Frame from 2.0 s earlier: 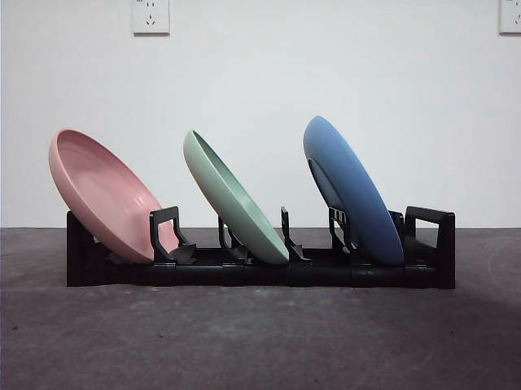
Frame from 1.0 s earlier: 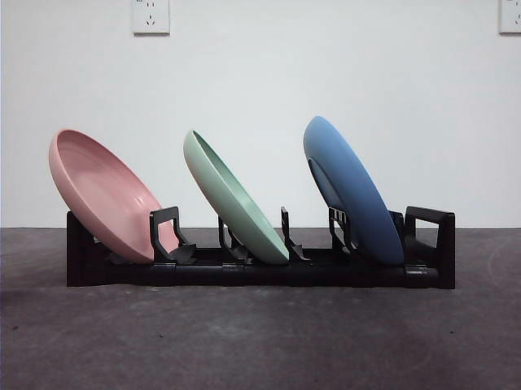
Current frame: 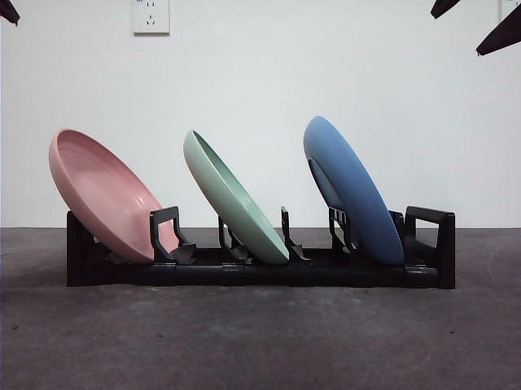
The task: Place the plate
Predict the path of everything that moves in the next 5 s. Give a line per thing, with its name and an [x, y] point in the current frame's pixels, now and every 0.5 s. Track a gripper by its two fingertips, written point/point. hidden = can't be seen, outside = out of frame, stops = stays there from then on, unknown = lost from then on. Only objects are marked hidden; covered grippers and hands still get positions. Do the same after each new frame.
blue plate: [353, 191] [353, 191] [353, 191] [352, 189] [344, 156] [331, 64] [370, 97] [387, 223] [320, 278] [274, 301] [263, 326]
right gripper: [433, 16]/[478, 54] [365, 2]/[385, 26] [302, 96]/[334, 114] [302, 128]/[326, 129] [302, 95]/[311, 94] [296, 8]/[304, 8] [346, 74]/[355, 69] [361, 213]/[369, 201] [290, 296]/[301, 282] [248, 335]/[268, 315] [218, 355]/[257, 322]

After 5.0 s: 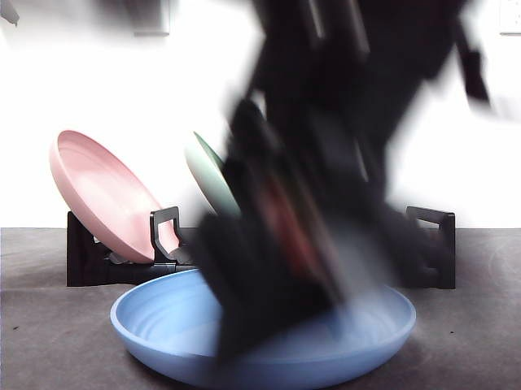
pink plate: [114, 196] [114, 196] [114, 196] [114, 196] [114, 196] [105, 173] [95, 139] [82, 113] [57, 79] [43, 93] [62, 175]
left gripper: [14, 23]/[19, 19] [17, 22]/[22, 17] [22, 58]/[28, 55] [49, 116]/[83, 112] [54, 140]/[87, 148] [49, 120]/[67, 131] [33, 91]/[47, 103] [18, 65]/[31, 79] [0, 26]/[3, 41] [0, 38]/[0, 54] [0, 136]/[1, 151]
right gripper: [213, 367]/[252, 333] [341, 60]/[370, 68] [492, 94]/[497, 97] stops

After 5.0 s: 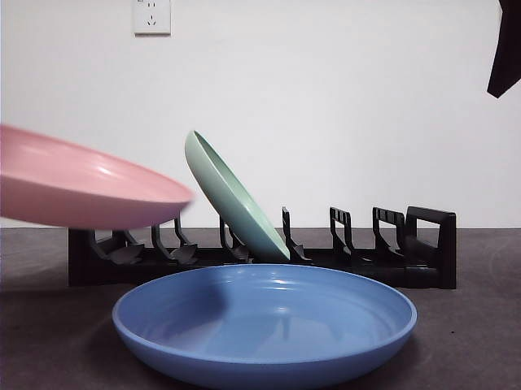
blue plate: [263, 326] [263, 326] [263, 326] [262, 326] [231, 327] [224, 327] stops
pink plate: [59, 173] [136, 215] [216, 275] [254, 299] [231, 283] [222, 310] stops
green plate: [235, 197] [235, 197] [235, 197] [235, 197] [235, 197] [235, 197] [235, 197] [235, 197] [235, 197] [234, 189] [226, 145]
left gripper: [0, 134]/[0, 149] [1, 182]/[20, 195] [75, 244]/[104, 255] [117, 279]/[148, 288] [102, 222]/[162, 198] [44, 163]/[109, 125] [0, 122]/[14, 90] outside outside outside outside
right gripper: [491, 94]/[497, 97] [491, 94]/[497, 97] [491, 94]/[497, 97] [492, 94]/[498, 97] [492, 94]/[498, 97] [482, 94]/[495, 99] [405, 81]/[442, 98] [247, 57]/[285, 83] [172, 102]/[209, 116] [173, 140]/[200, 139] [176, 95]/[188, 92]

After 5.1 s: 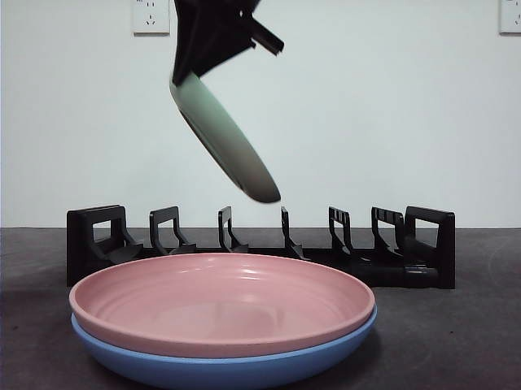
green plate: [225, 136] [195, 69] [272, 50] [287, 100] [208, 232] [210, 277] [223, 296] stops
right gripper: [177, 85]/[186, 83] [144, 7]/[153, 4] [229, 0]/[238, 0] [288, 69]/[293, 64] [234, 246]/[234, 229] [242, 296]/[238, 277] [270, 281]/[255, 248] [314, 105]/[330, 104] [442, 113]/[468, 113] [436, 88]/[450, 92] [436, 81]/[441, 85]

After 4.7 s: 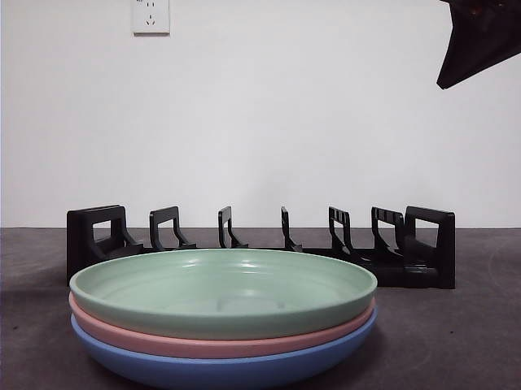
right gripper: [439, 85]/[444, 89] [435, 78]/[440, 82] [433, 75]/[438, 79] [432, 72]/[437, 76] [468, 59]/[473, 63] [501, 49]/[506, 53] outside outside outside outside outside

